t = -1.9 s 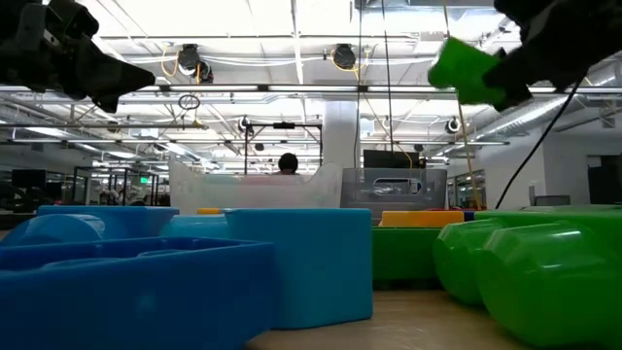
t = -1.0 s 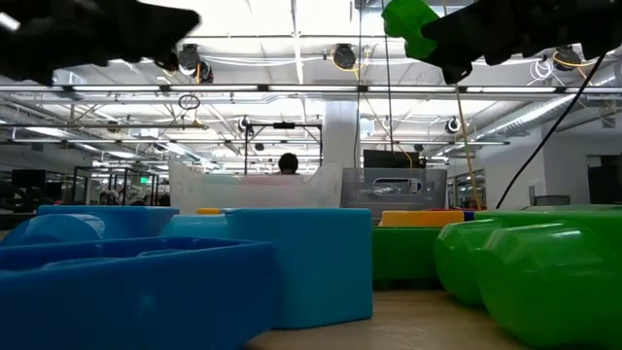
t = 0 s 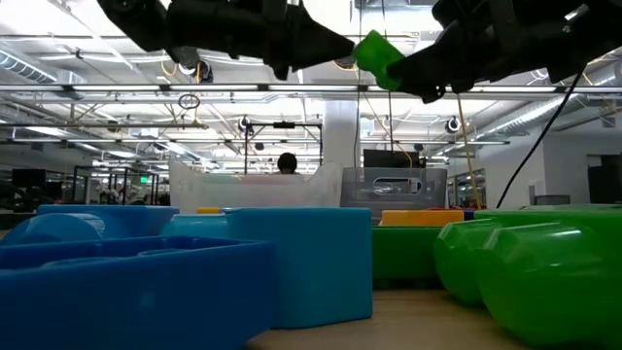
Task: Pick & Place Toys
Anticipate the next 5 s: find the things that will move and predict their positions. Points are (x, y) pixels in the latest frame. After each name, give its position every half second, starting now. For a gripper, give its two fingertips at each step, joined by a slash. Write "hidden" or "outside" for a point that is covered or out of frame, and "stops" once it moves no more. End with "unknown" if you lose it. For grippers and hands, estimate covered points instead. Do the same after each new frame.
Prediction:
green toy block: (381, 60) (383, 62) (381, 55) (363, 54) (337, 60) (296, 88) (218, 183) hidden hidden hidden hidden
translucent white bin: (256, 198) (256, 198) (256, 198) (256, 198) (256, 198) (250, 196) (223, 187) (205, 194) (205, 194) (227, 198) (232, 198)
robot's left gripper: (352, 47)/(353, 44) (353, 72)/(362, 48) (361, 58)/(363, 25) (358, 63)/(365, 34) (358, 63)/(363, 44) (291, 88)/(289, 76) (243, 167)/(243, 161) (256, 130)/(257, 102) (195, 149)/(178, 142) (252, 180)/(251, 182) (269, 102)/(270, 86)
robot's right gripper: (384, 81)/(378, 89) (386, 85)/(379, 93) (384, 82)/(378, 90) (366, 88)/(360, 96) (362, 82)/(357, 90) (388, 67)/(377, 84) (396, 50)/(381, 71) (398, 54)/(383, 75) (398, 53)/(383, 74) (397, 52)/(382, 73) (403, 59)/(387, 81)

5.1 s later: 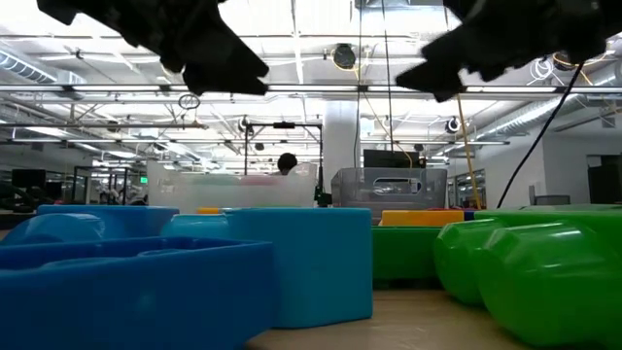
red toy block: hidden hidden hidden hidden hidden (417, 132) (402, 81) (394, 73) (376, 68) (317, 75) (262, 101)
robot's left gripper: (268, 90)/(268, 72) (272, 85)/(275, 65) (274, 83)/(278, 62) (274, 83)/(278, 61) (275, 81)/(279, 58) (278, 75)/(282, 51) (311, 41)/(315, 8) (362, 74)/(376, 46) (371, 79)/(384, 56) (362, 44)/(367, 34) (246, 108)/(248, 103)
robot's right gripper: (417, 62)/(395, 86) (483, 142)/(447, 150) (439, 229)/(421, 217) (481, 216)/(455, 205) (457, 251)/(437, 239) (440, 224)/(433, 221) (403, 84)/(399, 88) (400, 94)/(396, 97) (398, 88)/(393, 91) (405, 70)/(395, 81) (465, 9)/(438, 36)

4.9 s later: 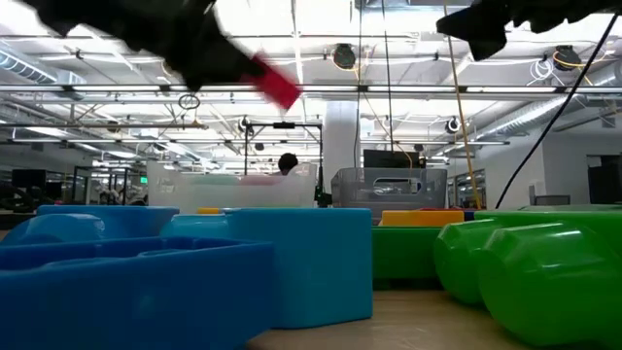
red toy block: (270, 81) (228, 183) (199, 214) stops
red toy block: (435, 222) (435, 222) (435, 222) (433, 221) (430, 220) (428, 219) (428, 147) (428, 75) (435, 42) (448, 33) (461, 25)
robot's left gripper: (266, 78)/(268, 72) (226, 149)/(232, 140) (228, 147)/(239, 128) (231, 141)/(242, 120) (231, 142)/(242, 120) (231, 142)/(242, 119) (253, 76)/(250, 33) (338, 32)/(341, 2) (419, 37)/(431, 48) (426, 28)/(434, 41) outside/(441, 10)
robot's right gripper: (463, 7)/(436, 35) (459, 31)/(436, 53) (471, 39)/(437, 67) (431, 212)/(404, 207) (421, 241)/(406, 236) (417, 229)/(412, 228) (395, 67)/(392, 68) (406, 43)/(402, 47) (422, 36)/(416, 41) (424, 40)/(417, 45) (432, 35)/(425, 41)

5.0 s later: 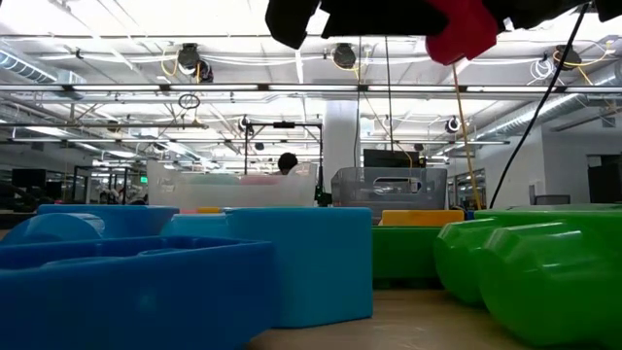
red toy block: (461, 25) hidden hidden hidden hidden hidden (446, 223) (441, 223) (444, 222) (444, 219) hidden
orange toy block: (421, 224) (410, 223) (400, 223) (392, 223) stops
robot's left gripper: outside/(441, 10) outside outside outside outside outside outside outside stops
robot's right gripper: (432, 35)/(425, 41) (435, 35)/(428, 41) (428, 54)/(424, 56) (418, 93)/(412, 96) (390, 222)/(385, 216) (403, 247)/(395, 239) (452, 205)/(442, 204) (464, 225)/(458, 227) (464, 248)/(453, 242) (462, 246)/(451, 241) (462, 208)/(455, 207)

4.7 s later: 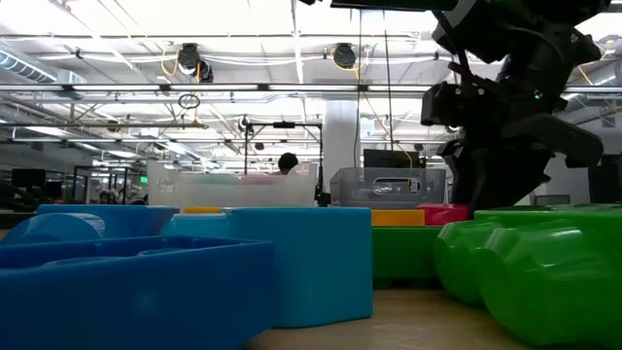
blue toy block: hidden hidden hidden hidden hidden (486, 225) (484, 225) (473, 176) (450, 72) (422, 40) (390, 23)
robot's left gripper: (425, 0)/outside (424, 3)/outside outside (370, 9)/outside (368, 19)/outside (367, 23)/(390, 1) (369, 21)/outside (371, 25)/outside (387, 59)/(417, 11) (398, 62)/(425, 13) (411, 36)/(423, 9)
robot's right gripper: (462, 240)/(451, 235) (459, 192)/(457, 192) (474, 166)/(466, 168) (577, 212)/(507, 209) (489, 180)/(468, 171) (510, 224)/(481, 212) (513, 256)/(481, 249) (505, 244)/(477, 240) (446, 95)/(422, 85) (420, 58)/(408, 44) (418, 55)/(408, 45)

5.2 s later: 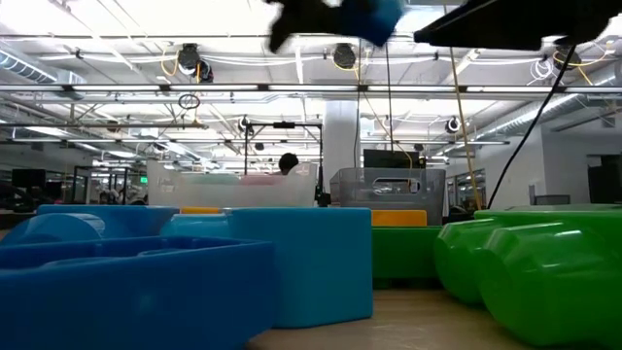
blue toy block: (371, 16) (259, 139) (236, 179) hidden hidden hidden hidden hidden hidden hidden hidden
robot's left gripper: (363, 33)/(374, 14) (249, 149)/(259, 144) (229, 181)/(252, 168) (165, 138)/(180, 104) outside outside outside (41, 194)/(12, 198) (53, 163)/(18, 150) (99, 128)/(83, 107) outside
robot's right gripper: (427, 48)/(415, 46) (435, 36)/(420, 35) (432, 39)/(419, 38) (434, 45)/(420, 43) (433, 44)/(420, 43) (433, 44)/(420, 43) (433, 44)/(420, 43) (433, 44)/(420, 43) (433, 44)/(420, 43) (433, 42)/(420, 41) (432, 10)/(415, 24)

